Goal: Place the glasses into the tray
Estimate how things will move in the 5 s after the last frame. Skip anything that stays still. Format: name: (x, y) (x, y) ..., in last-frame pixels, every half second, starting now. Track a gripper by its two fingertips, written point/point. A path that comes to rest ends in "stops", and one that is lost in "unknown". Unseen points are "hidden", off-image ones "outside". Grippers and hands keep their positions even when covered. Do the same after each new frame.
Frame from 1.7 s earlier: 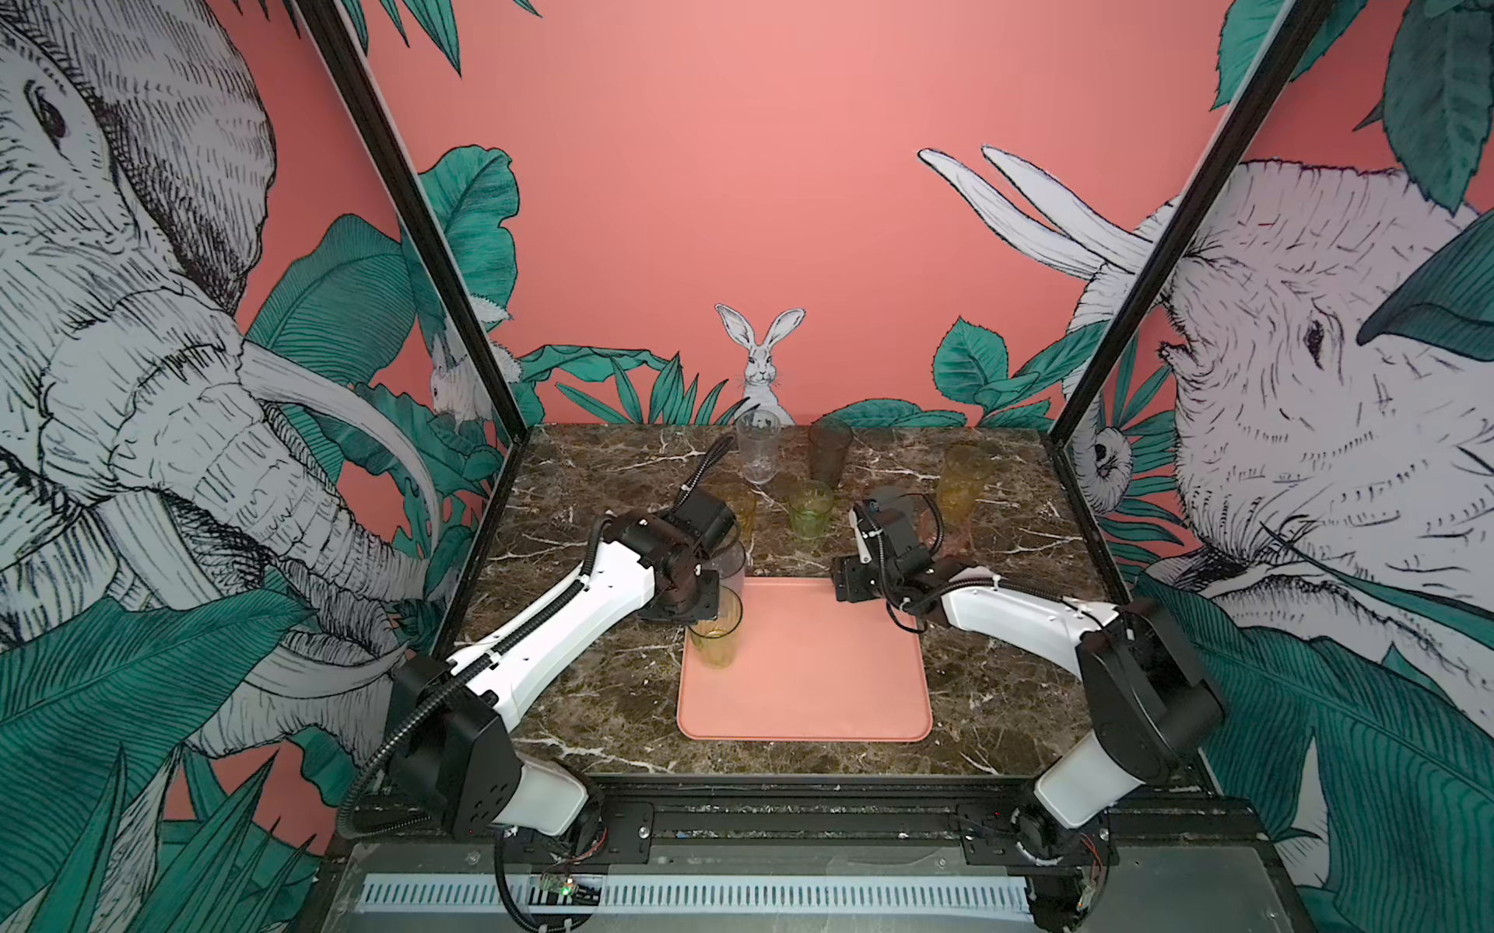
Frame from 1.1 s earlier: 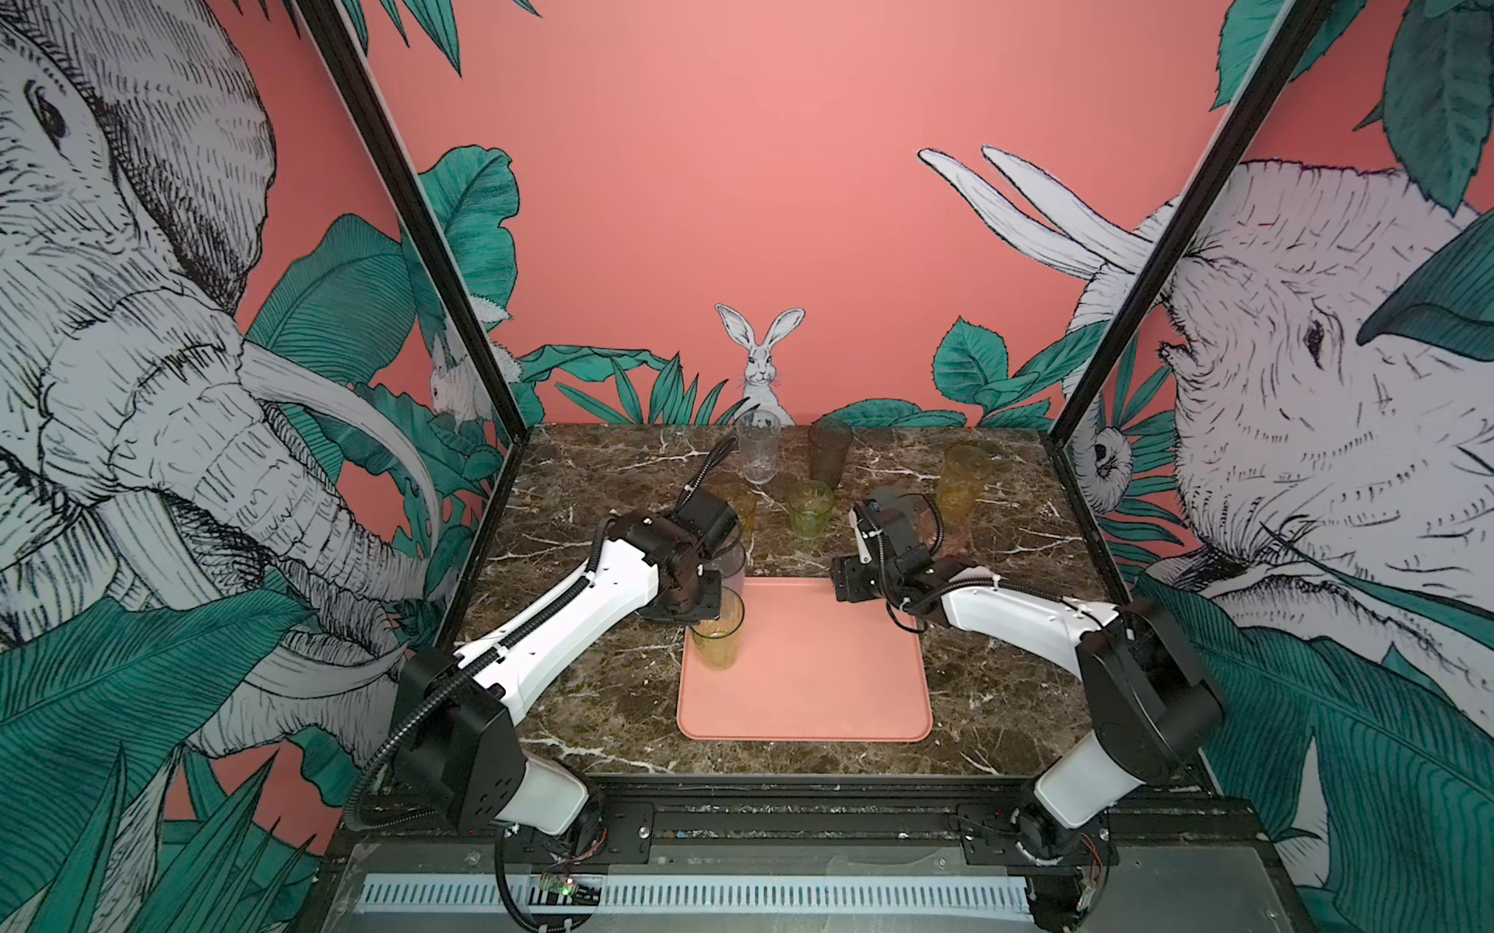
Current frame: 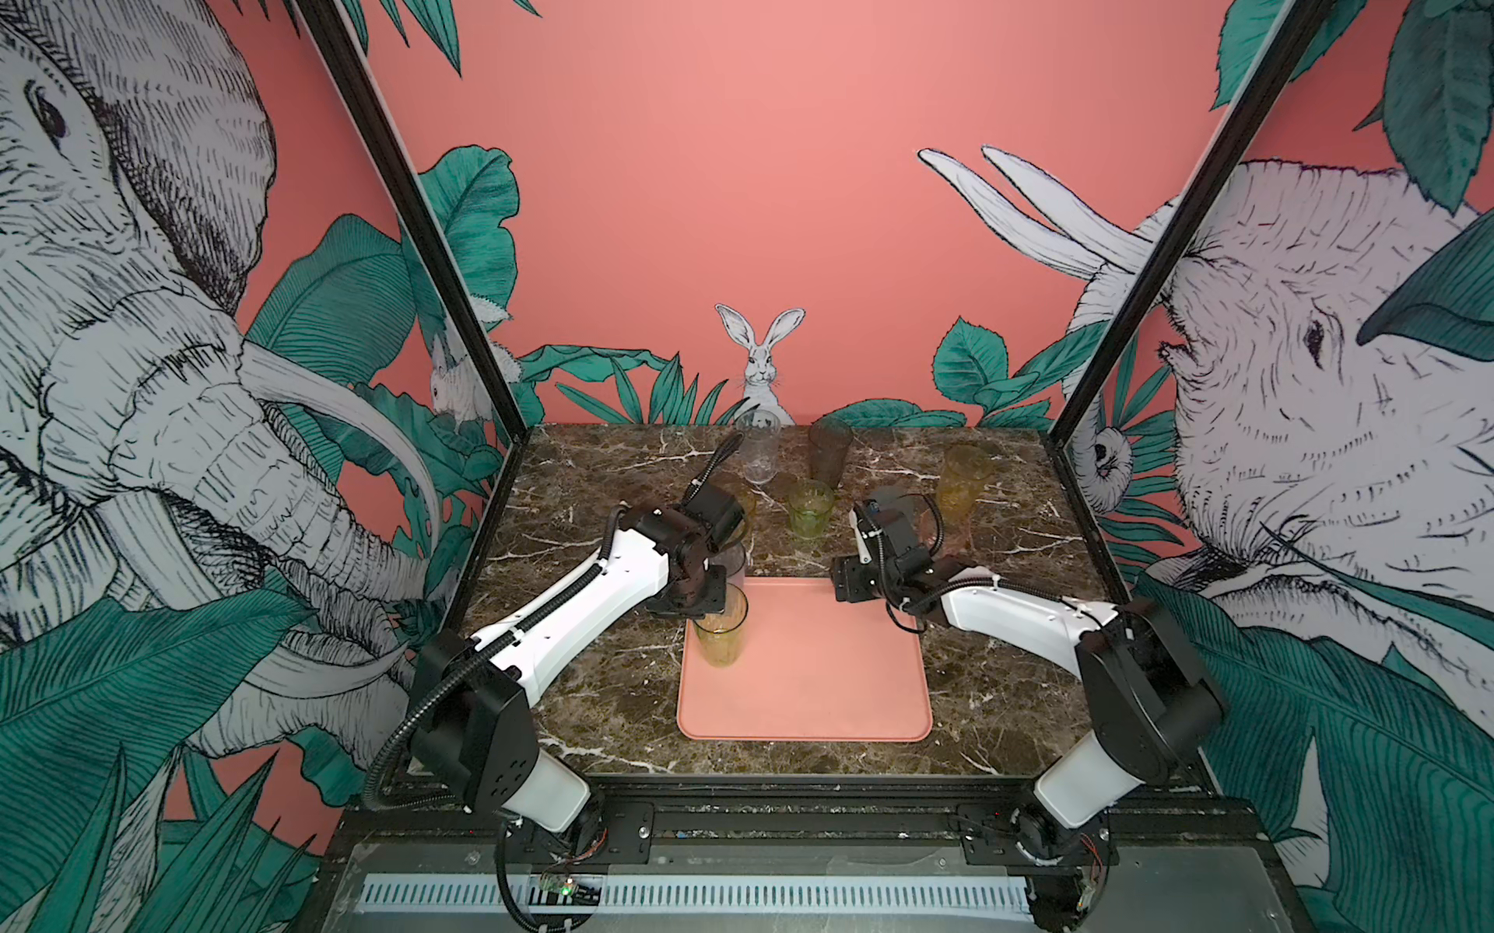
robot's left gripper: (691, 610)/(696, 610) (686, 610)/(700, 610) (685, 609)/(701, 609) (670, 569)/(700, 570) (673, 505)/(715, 508) (659, 469)/(716, 464) (676, 452)/(733, 444) (693, 436)/(747, 427) (709, 434)/(751, 427) (721, 425)/(755, 417) (725, 422)/(751, 416)

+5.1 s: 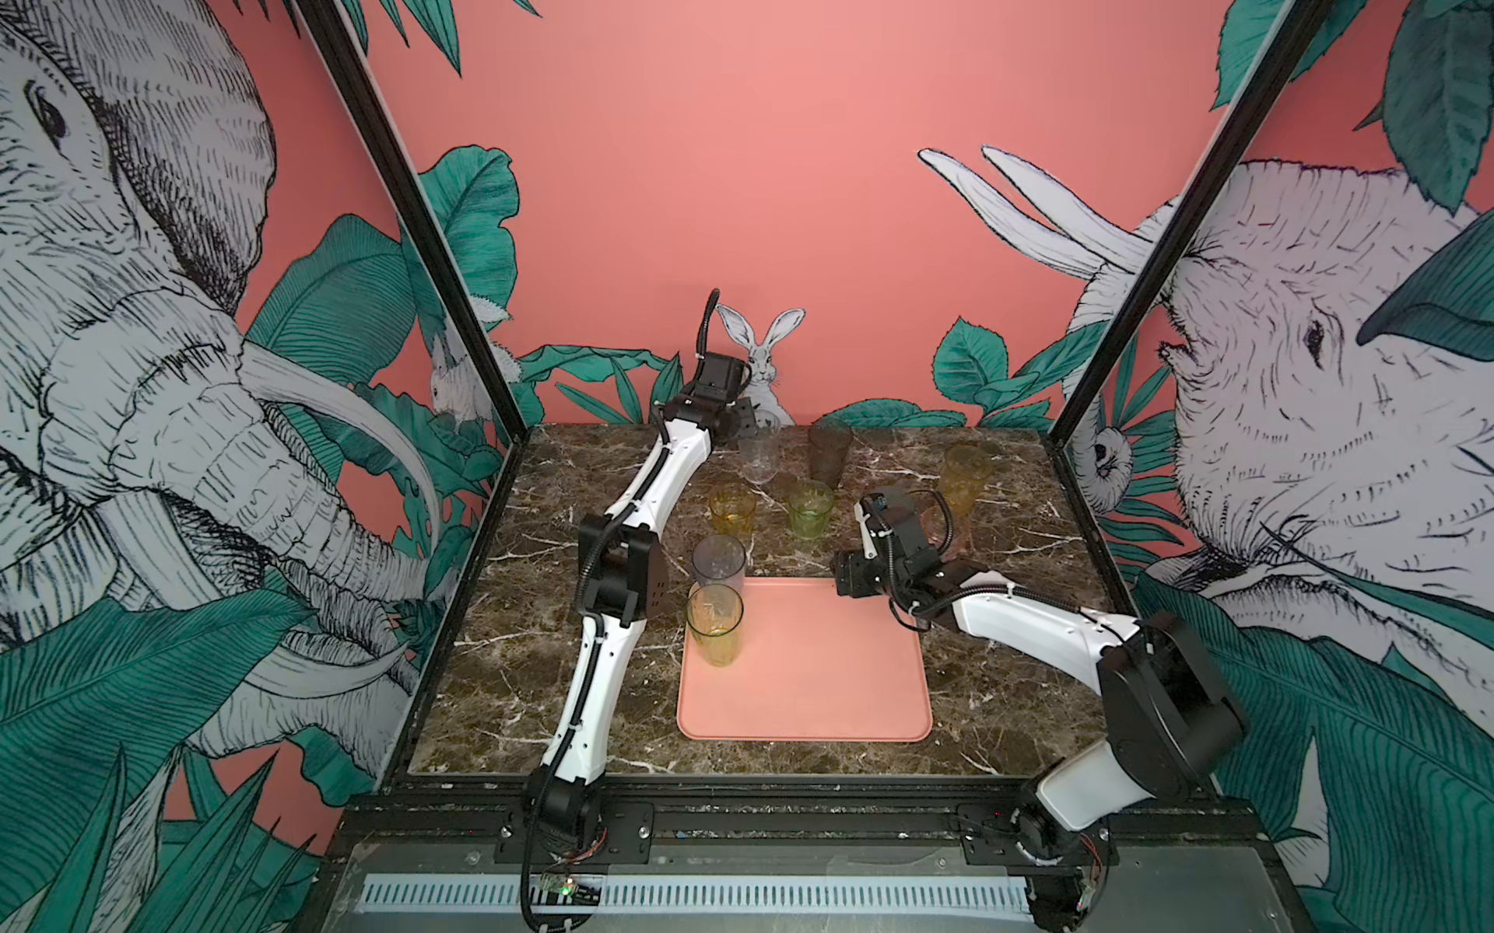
clear glass: (756, 450) (756, 450) (756, 450) (755, 450) (752, 448) (735, 442) (686, 450) (647, 486) (623, 563) (611, 631) (619, 677)
robot's left gripper: (725, 422)/(750, 416) (727, 422)/(746, 417) (731, 426)/(743, 423) (732, 425)/(738, 424) (731, 432)/(734, 431) (716, 436)/(719, 435) (652, 433)/(656, 432) (601, 481)/(606, 480) (577, 566)/(582, 565) (561, 620)/(566, 619) (573, 675)/(578, 675)

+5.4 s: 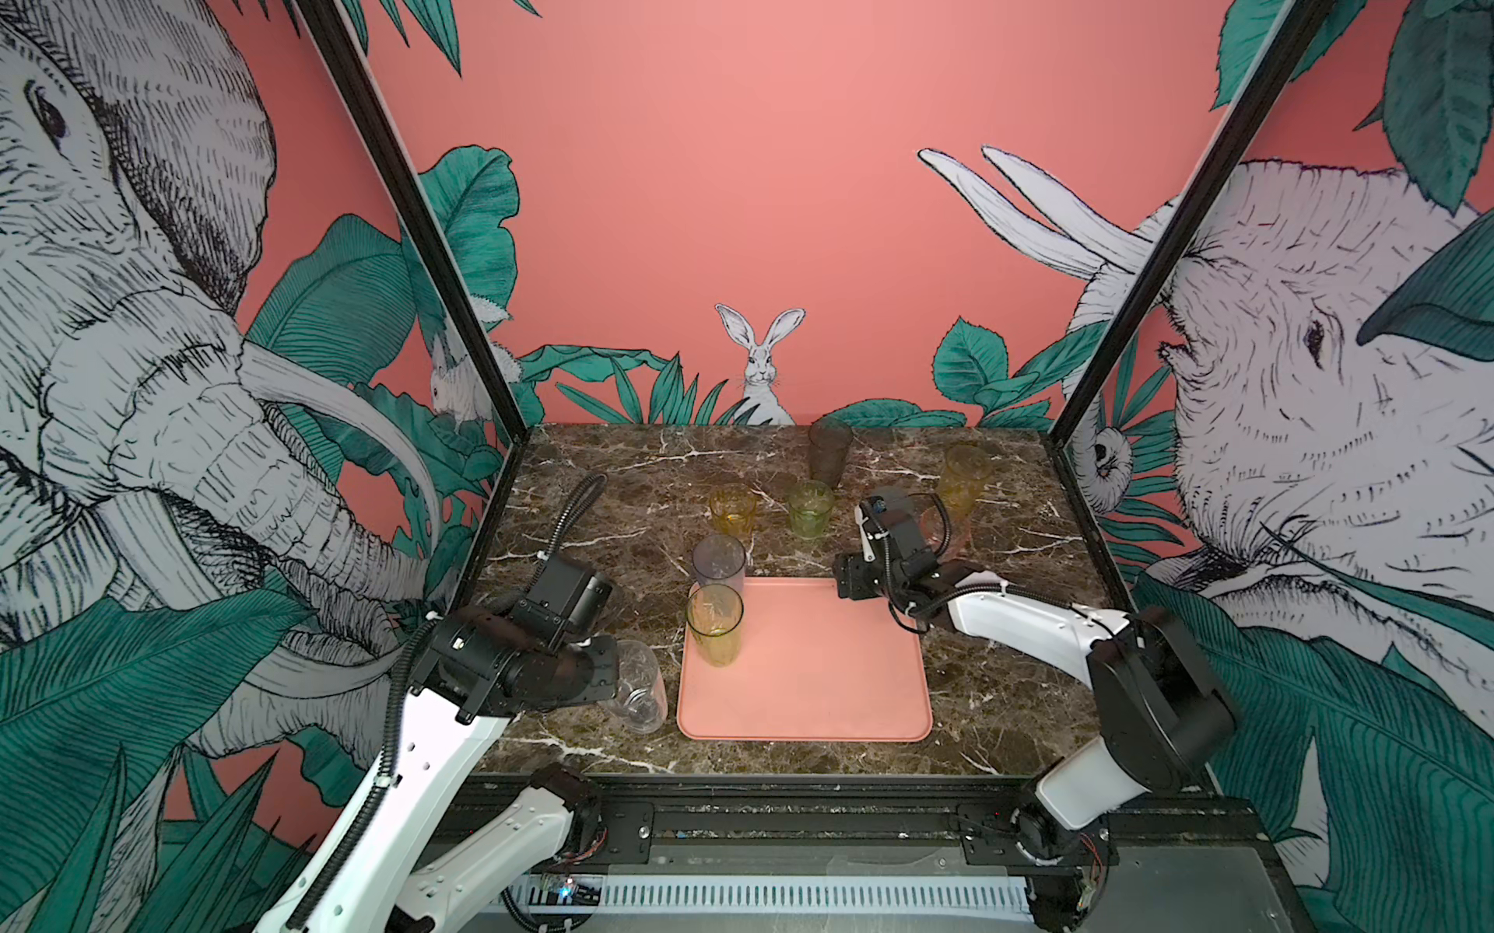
clear glass: (637, 688) (666, 685) (691, 683) (708, 684) stops
robot's left gripper: (592, 678)/(597, 678) (630, 669)/(635, 669) (660, 674)/(665, 674) (675, 673)/(679, 673) (682, 673)/(686, 673) (683, 672)/(687, 673) (680, 672)/(691, 673) (667, 667)/(698, 671) (651, 622)/(706, 632) (614, 583)/(684, 599) (559, 580)/(635, 592)
robot's right gripper: (834, 569)/(874, 564) (834, 569)/(874, 564) (834, 569)/(874, 564) (834, 572)/(873, 566) (834, 574)/(873, 569) (834, 575)/(873, 569) (834, 575)/(873, 570) (834, 574)/(874, 569) (851, 545)/(894, 541) (860, 498)/(906, 496) (853, 457)/(904, 451)

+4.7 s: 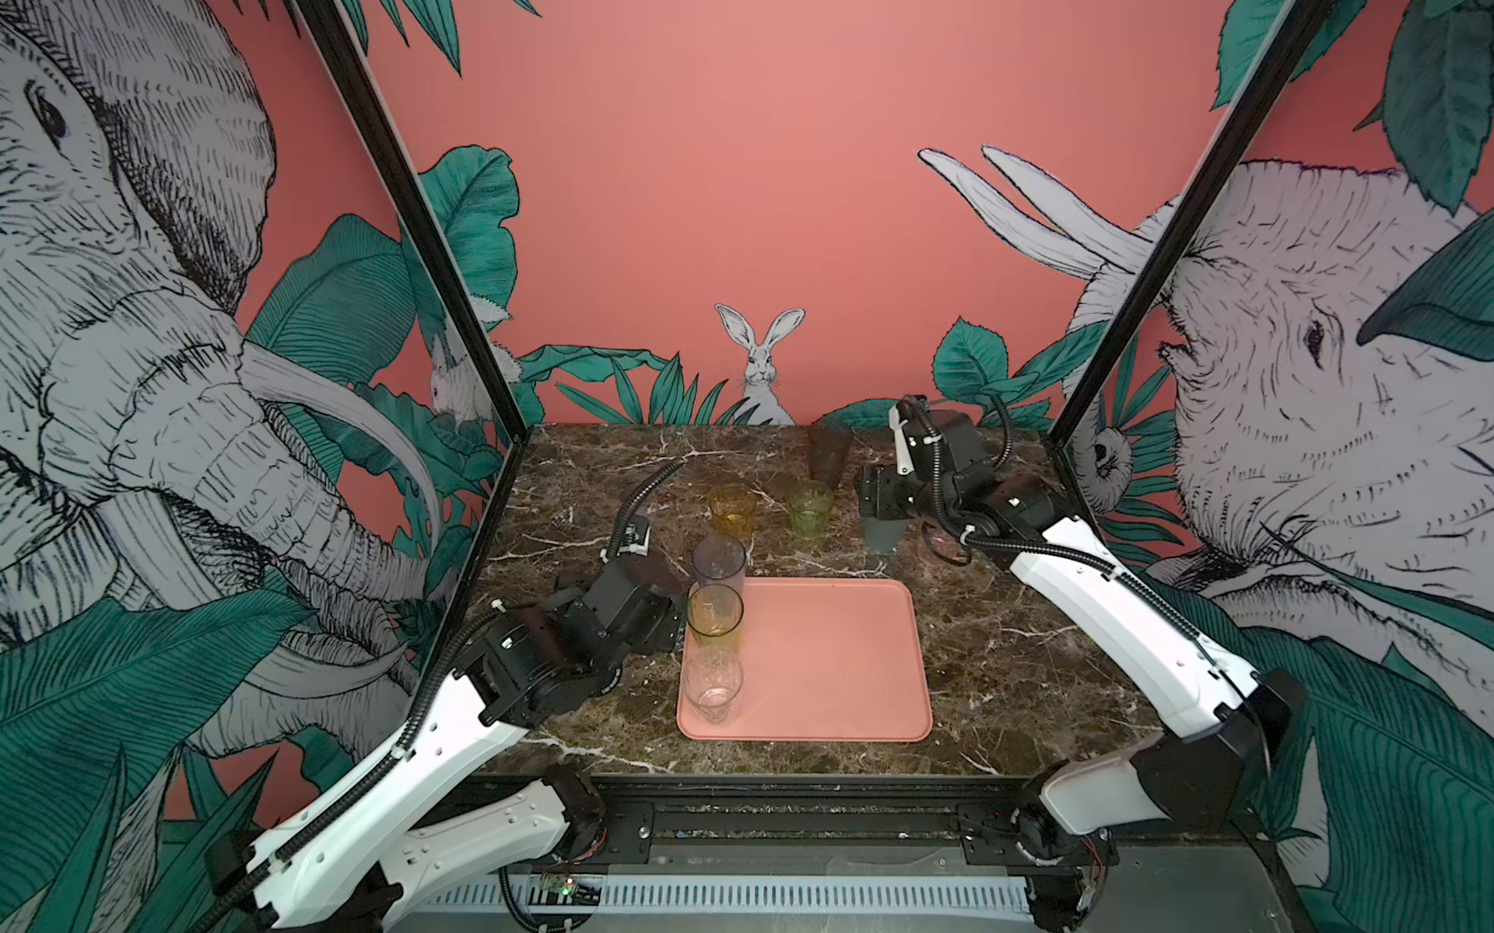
dark smoky glass: (826, 453) (826, 453) (826, 453) (826, 453) (826, 453) (826, 453) (826, 453) (824, 448) (829, 435) (834, 420) (836, 416)
robot's left gripper: (589, 581)/(664, 596) (553, 576)/(629, 588) (560, 564)/(632, 579) (558, 564)/(630, 578) (558, 564)/(631, 578) (554, 567)/(627, 580) (549, 567)/(624, 579) (550, 566)/(625, 579) (545, 568)/(622, 579) (545, 575)/(621, 586) (537, 580)/(615, 590)
robot's right gripper: (856, 482)/(905, 479) (852, 445)/(903, 440) (846, 418)/(893, 417) (839, 415)/(882, 418) (839, 429)/(875, 436) (842, 434)/(867, 442) (846, 436)/(860, 441) (850, 440)/(855, 441) (852, 439)/(855, 441) (864, 414)/(867, 415) (862, 407)/(866, 408)

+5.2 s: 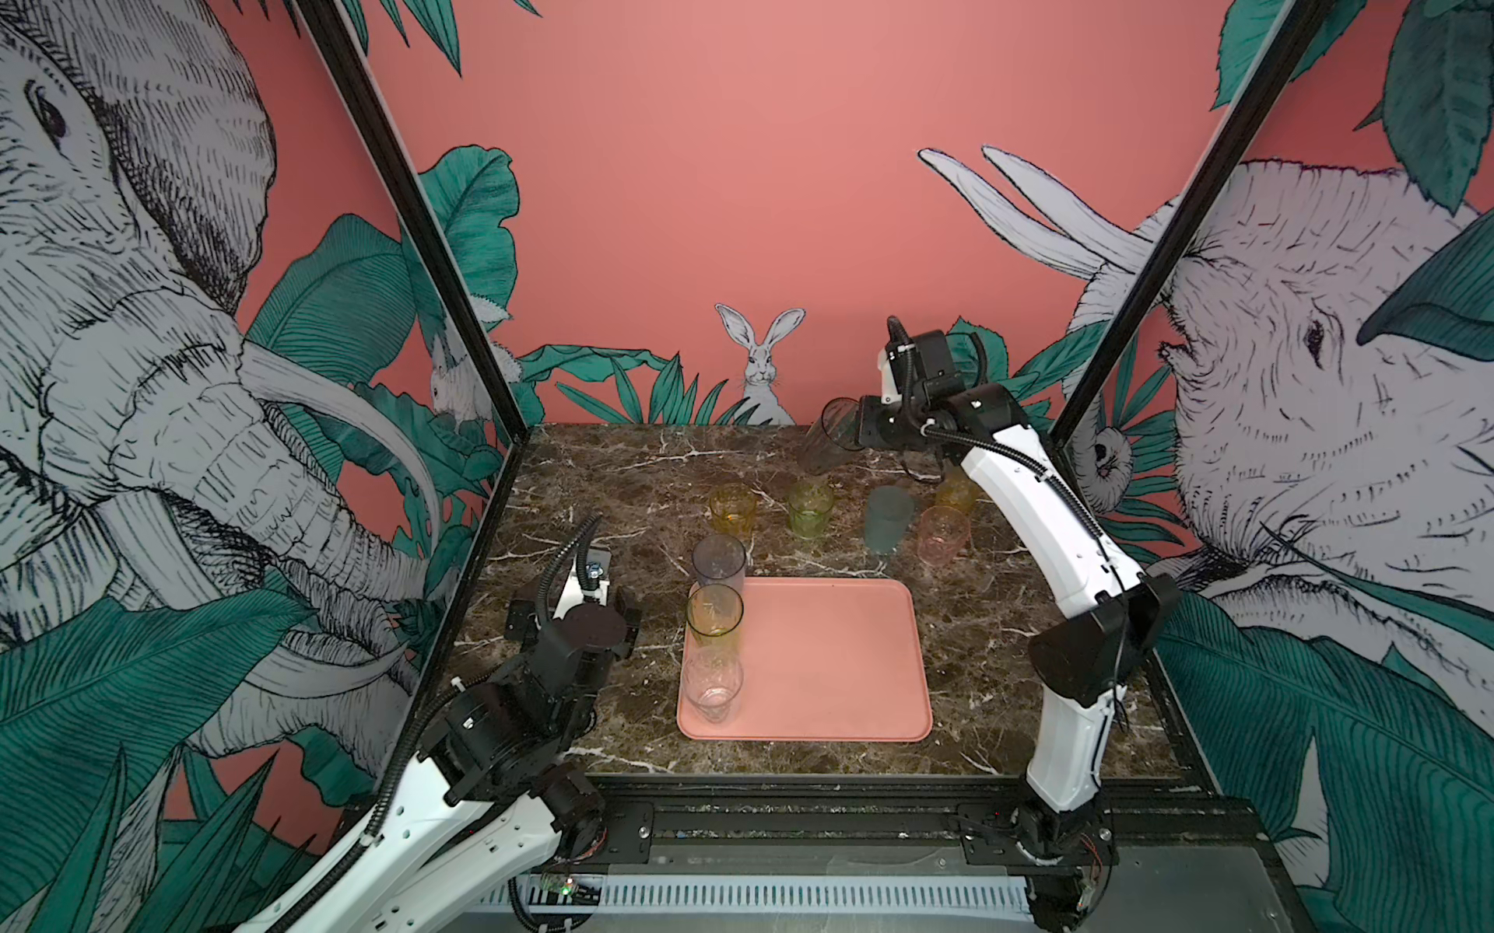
dark smoky glass: (833, 432) (836, 501) (826, 560) (812, 571) stops
robot's right gripper: (860, 427)/(864, 428) (864, 491)/(868, 491) (852, 546)/(856, 546) (834, 556)/(838, 555) (828, 566)/(831, 565) (823, 563)/(827, 562) (820, 560)/(824, 560) (816, 558)/(826, 556) (813, 557)/(829, 553) (812, 549)/(832, 545) (821, 529)/(852, 521)

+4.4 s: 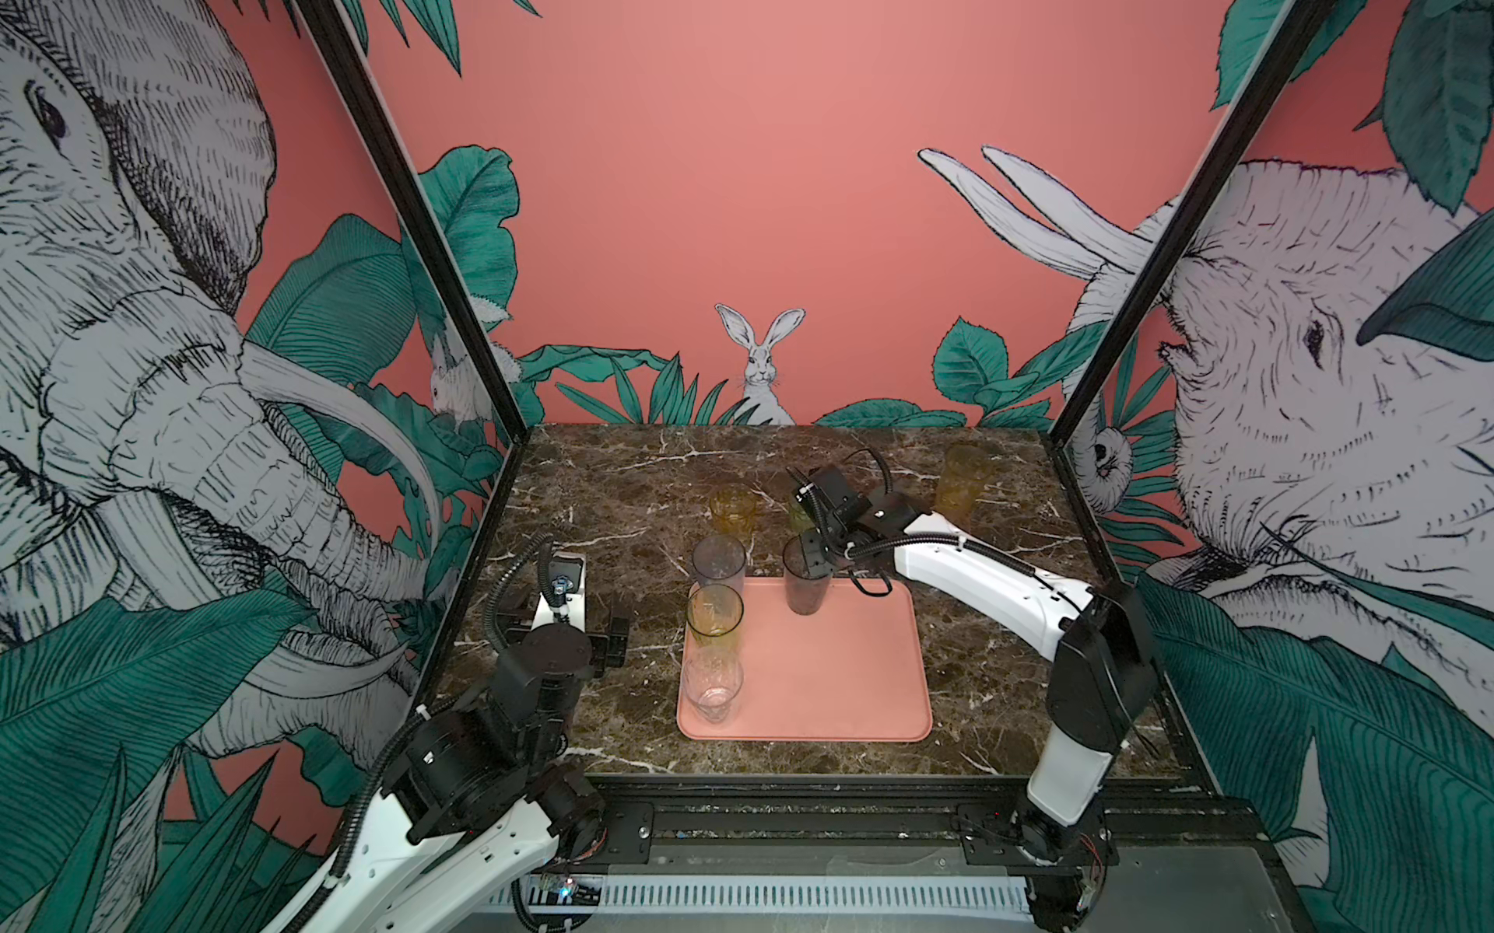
robot's right gripper: (814, 553)/(833, 549) (816, 535)/(846, 527) (865, 503)/(898, 498) (902, 480)/(935, 479) (906, 487)/(937, 488) (907, 489)/(937, 491) (902, 495)/(929, 498) (902, 502)/(923, 504) (904, 501)/(914, 502) stops

